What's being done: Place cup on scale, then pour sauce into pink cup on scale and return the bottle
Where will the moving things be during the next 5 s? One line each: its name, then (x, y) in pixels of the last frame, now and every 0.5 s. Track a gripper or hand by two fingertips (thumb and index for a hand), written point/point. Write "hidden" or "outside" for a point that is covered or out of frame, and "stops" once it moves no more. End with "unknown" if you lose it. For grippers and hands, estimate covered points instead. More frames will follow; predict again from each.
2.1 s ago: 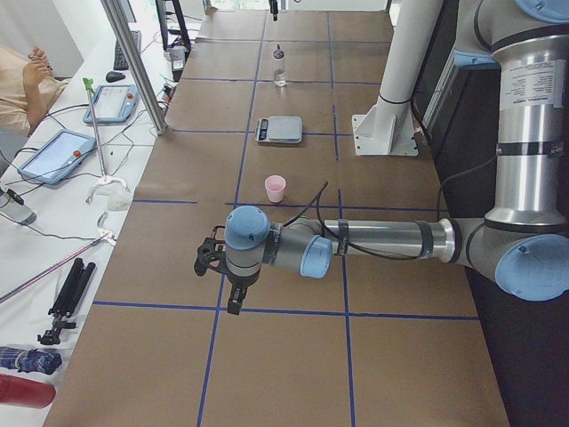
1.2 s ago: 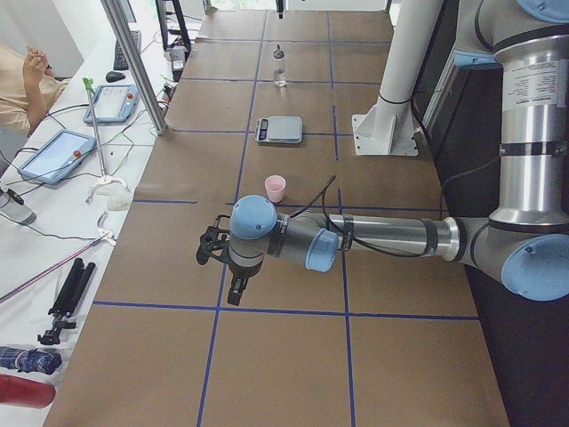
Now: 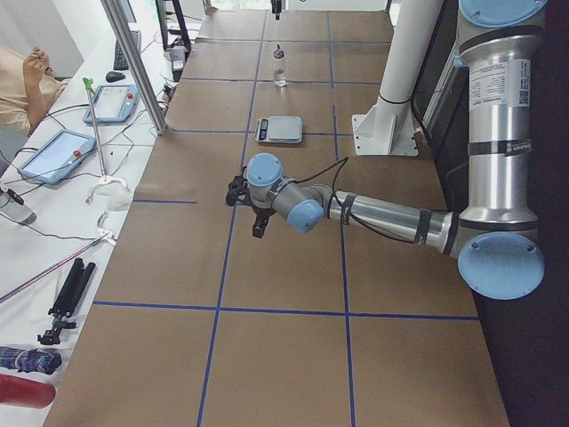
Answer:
pink cup: hidden (276, 189) (276, 189) (275, 183) (274, 170) (277, 154) (286, 127) (289, 117) stops
robot's left gripper: (262, 232)/(271, 208) (279, 199)/(283, 177) (281, 200)/(284, 180) (278, 201)/(280, 185) (278, 190)/(278, 187) (280, 153)/(280, 152) (294, 122)/(294, 121) (292, 119)/(292, 118) (292, 120)/(292, 120) (291, 121)/(291, 120) (289, 119)/(287, 109)

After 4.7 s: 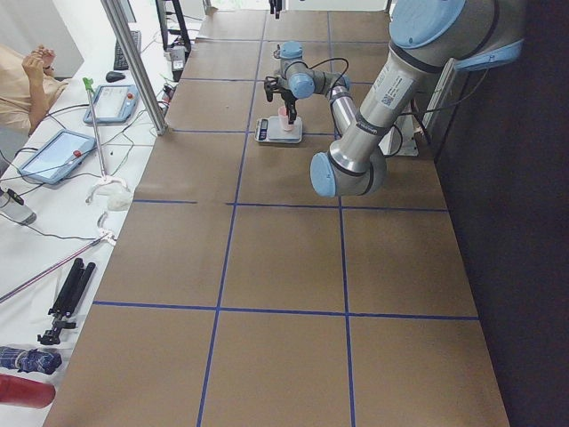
human hand on the left: (36, 57)/(42, 56) (37, 58)/(42, 56) (38, 59)/(42, 55) (38, 59)/(42, 56) (38, 60)/(42, 57) (38, 61)/(42, 57) (40, 61)/(44, 59) (27, 61)/(27, 58) (13, 61)/(9, 57) (15, 60)/(10, 55) (22, 59)/(20, 55)
robot's left gripper: (292, 123)/(290, 118) (286, 115)/(284, 104) (279, 117)/(278, 105) (276, 120)/(275, 108) stops
robot's right gripper: (279, 21)/(275, 16) (281, 26)/(275, 22) (292, 50)/(287, 47) (303, 74)/(298, 71) (298, 78)/(294, 72) (295, 73)/(291, 66) (292, 72)/(288, 63) (291, 76)/(287, 67) (286, 74)/(283, 65) (281, 78)/(278, 69) (279, 77)/(277, 67)

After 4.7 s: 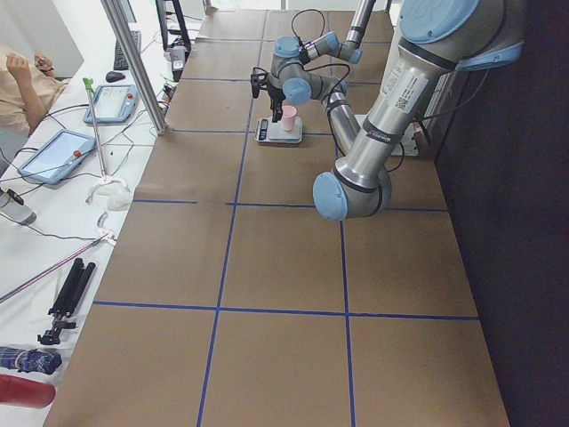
human hand on the left: (20, 59)/(15, 54) (25, 59)/(24, 55) (29, 59)/(32, 57) (34, 59)/(41, 58) stops
robot's left gripper: (275, 123)/(274, 110) (276, 122)/(274, 110) (276, 122)/(274, 109) (276, 121)/(274, 109) (276, 120)/(274, 108) (275, 121)/(273, 109) (269, 124)/(268, 112) (261, 140)/(262, 128) (257, 151)/(260, 139) stops

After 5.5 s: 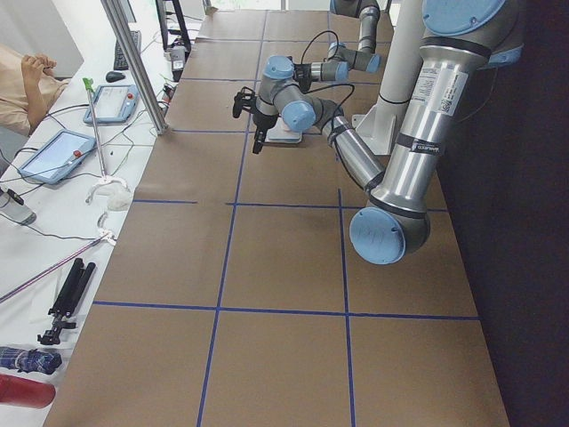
human hand on the left: (35, 61)/(40, 61) (34, 61)/(34, 58) (33, 61)/(29, 56) stops
robot's right gripper: (274, 81)/(271, 69) (273, 79)/(270, 68) (272, 77)/(270, 67) (272, 75)/(269, 65) (271, 71)/(269, 61) (272, 69)/(269, 60) (272, 68)/(269, 59) (271, 67)/(269, 58) (271, 66)/(269, 57) stops

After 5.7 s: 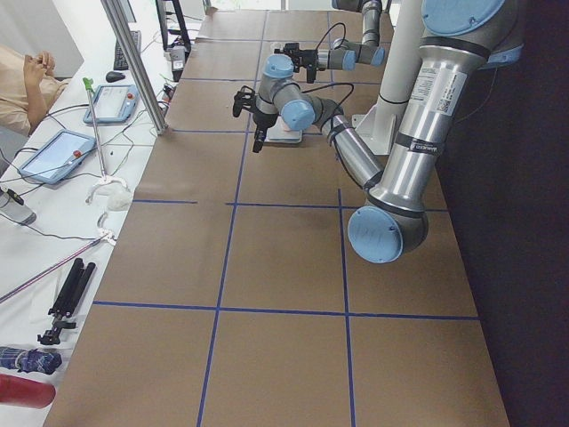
robot's right gripper: (276, 64)/(275, 54) (277, 67)/(275, 55) (279, 77)/(276, 63) (282, 84)/(279, 71) (283, 82)/(281, 71) (280, 76)/(282, 68) (281, 74)/(282, 67) (281, 76)/(283, 69) stops

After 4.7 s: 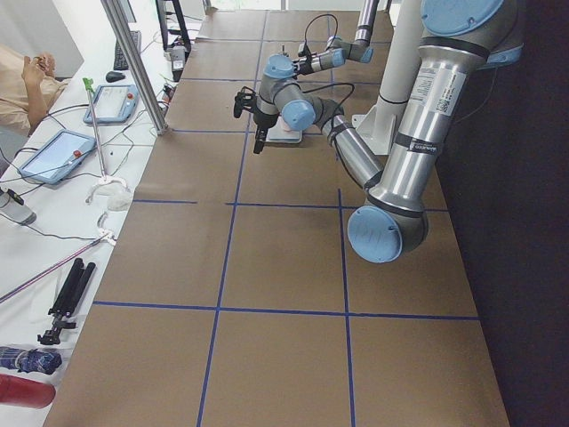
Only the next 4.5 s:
robot's right gripper: (280, 79)/(283, 72) (281, 80)/(284, 72) (282, 80)/(285, 70) (284, 79)/(287, 69) (294, 79)/(295, 69) (303, 77)/(303, 67) (306, 72)/(306, 62) (307, 71)/(306, 62) (305, 70)/(304, 59) (302, 67)/(301, 57)

